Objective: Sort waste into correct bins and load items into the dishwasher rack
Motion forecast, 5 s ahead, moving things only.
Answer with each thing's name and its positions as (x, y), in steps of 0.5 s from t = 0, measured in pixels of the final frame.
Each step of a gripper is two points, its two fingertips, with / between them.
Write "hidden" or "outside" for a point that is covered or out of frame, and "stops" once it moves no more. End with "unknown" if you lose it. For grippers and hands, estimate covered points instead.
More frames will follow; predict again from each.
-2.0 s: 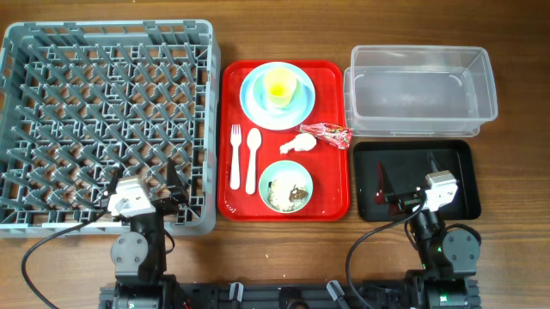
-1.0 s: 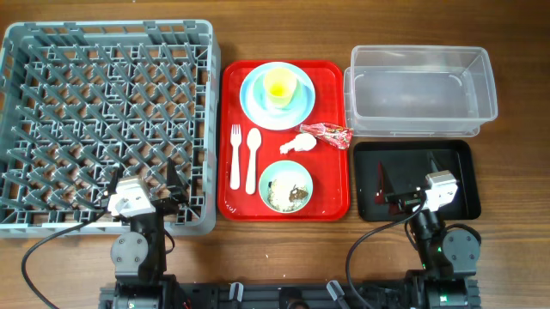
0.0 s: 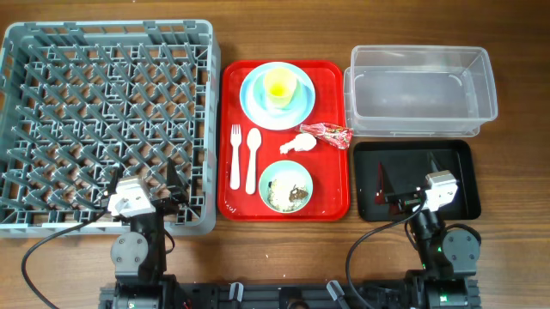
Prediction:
robot's left gripper: (121, 169)/(168, 160) (126, 163)/(174, 157) (161, 117)/(205, 114) (225, 135)/(230, 134) (242, 142)/(255, 142) (254, 152)/(264, 152) (252, 156)/(259, 157) (229, 101)/(229, 101) (193, 108)/(193, 108) (187, 118)/(204, 116) (231, 144)/(232, 144)

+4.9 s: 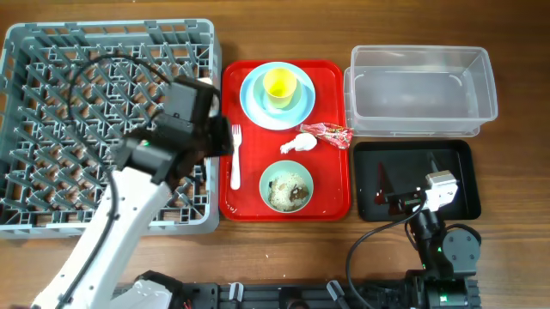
white plastic fork: (235, 156) (235, 156) (235, 156) (235, 156) (238, 157) hidden hidden hidden (201, 140) stops
robot's left gripper: (218, 132)/(221, 131) (229, 170)/(229, 170) (210, 194)/(211, 194) (230, 148)/(243, 147) (232, 154)/(241, 153) (236, 125)/(236, 125) (190, 118)/(190, 118) (202, 110)/(217, 108) (257, 58)/(269, 55) (274, 72)/(282, 71) (289, 80)/(295, 80)

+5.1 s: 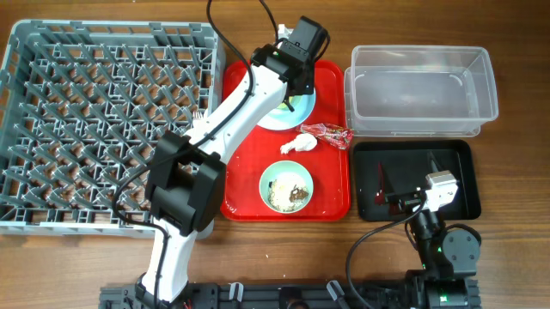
yellow cup: (280, 87) (280, 87) (282, 88) (285, 90) hidden hidden hidden (207, 63) (201, 78) (192, 90) hidden
robot's left gripper: (289, 80)/(294, 80) (291, 81)/(298, 82) (293, 84)/(303, 85) (296, 78)/(307, 78) (295, 93)/(304, 94) (300, 89)/(300, 89) (178, 34)/(178, 34) (193, 52)/(193, 52) (183, 69)/(184, 65) (153, 54)/(165, 41) (242, 66)/(256, 66)

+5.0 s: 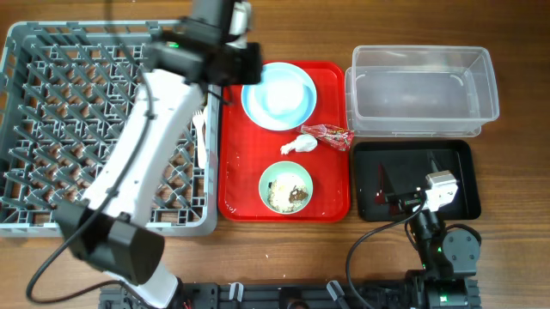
light blue bowl: (278, 93) (278, 93) (278, 93) (212, 86) (178, 124) (169, 118) (162, 124) (153, 136) (149, 142) stops
robot's left gripper: (242, 66)/(256, 66) (295, 95)/(305, 96) (303, 99)/(309, 101) (233, 77)/(234, 77) (168, 110)/(168, 110) (157, 107)/(157, 107) (156, 110)/(156, 110) (128, 124)/(138, 99) (170, 95)/(207, 84) (267, 160)/(309, 167) (277, 99)/(311, 98)

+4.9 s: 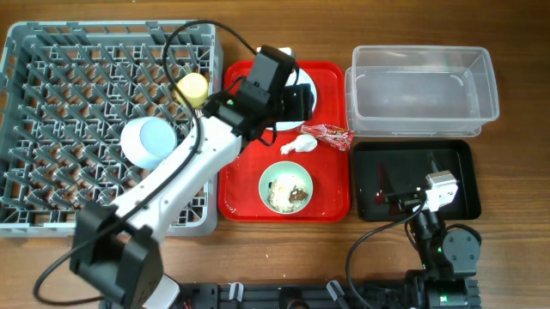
green bowl: (286, 186) (286, 186) (286, 186) (286, 186) (286, 186) (291, 189) (348, 170) (389, 154) (384, 159) (396, 162) (398, 154)
rice and food scraps: (287, 192) (287, 192) (287, 192) (287, 192) hidden hidden hidden hidden (394, 177) (407, 184) (407, 186)
robot's left gripper: (282, 100)/(311, 99) (124, 132)/(161, 100) (97, 178)/(127, 136) (97, 180)/(127, 138) (89, 185)/(120, 142) stops
robot's right gripper: (381, 161)/(427, 152) (381, 161)/(428, 152) (381, 144)/(425, 125) (264, 185)/(281, 178) (261, 208)/(272, 202) (265, 202)/(265, 201) (321, 162)/(321, 162) (383, 147)/(384, 147) (383, 156)/(383, 156) (405, 153)/(406, 154) (404, 153)/(404, 153)

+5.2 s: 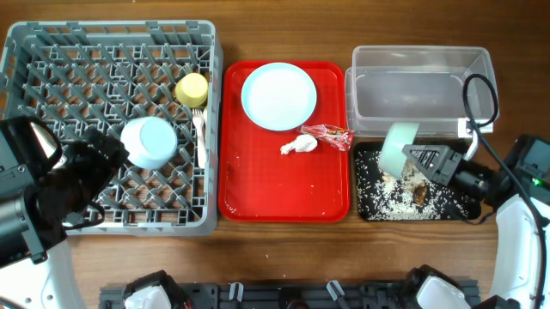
green bowl: (398, 150) (392, 146) (405, 136) (342, 146) (296, 165) (283, 188) (283, 190) (283, 190) (283, 190) (283, 190) (284, 194)
crumpled white napkin: (299, 143) (299, 143) (299, 143) (299, 143) (299, 143) (299, 143) hidden (291, 135) (290, 134) hidden hidden
robot's right gripper: (404, 148)/(404, 148) (403, 146)/(403, 146) (415, 137)/(415, 137) (411, 135)/(411, 135) (266, 194)/(266, 194) (238, 188)/(261, 178) (285, 140)/(312, 135) (295, 152)/(301, 151) (284, 144)/(315, 134) (284, 142)/(310, 133) (278, 164)/(298, 153)

